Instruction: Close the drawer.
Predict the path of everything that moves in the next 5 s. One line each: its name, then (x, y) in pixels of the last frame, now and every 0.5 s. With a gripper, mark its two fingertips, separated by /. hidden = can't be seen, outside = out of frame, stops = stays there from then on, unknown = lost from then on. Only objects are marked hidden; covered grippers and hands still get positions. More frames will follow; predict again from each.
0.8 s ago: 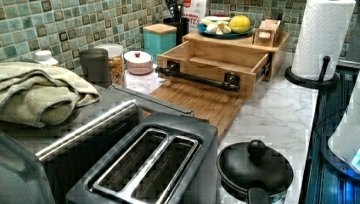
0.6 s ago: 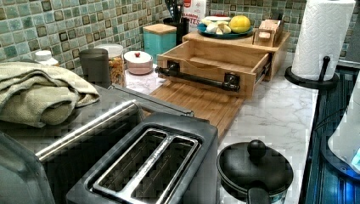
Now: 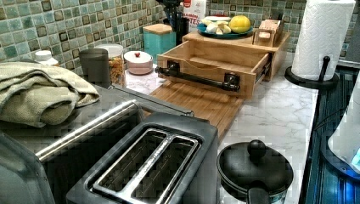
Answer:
wooden drawer with black handle: (214, 67) (214, 67) (214, 67) (214, 67) (214, 67) (217, 65) (221, 62) (227, 57) (233, 52) stops
black robot gripper: (176, 22)/(179, 21) (176, 51)/(179, 50) (174, 64)/(177, 63) (171, 76)/(174, 75) (174, 87)/(177, 85) (183, 86)/(186, 85) (193, 83)/(196, 81) (202, 75)/(205, 73) (212, 67)/(215, 65) stops

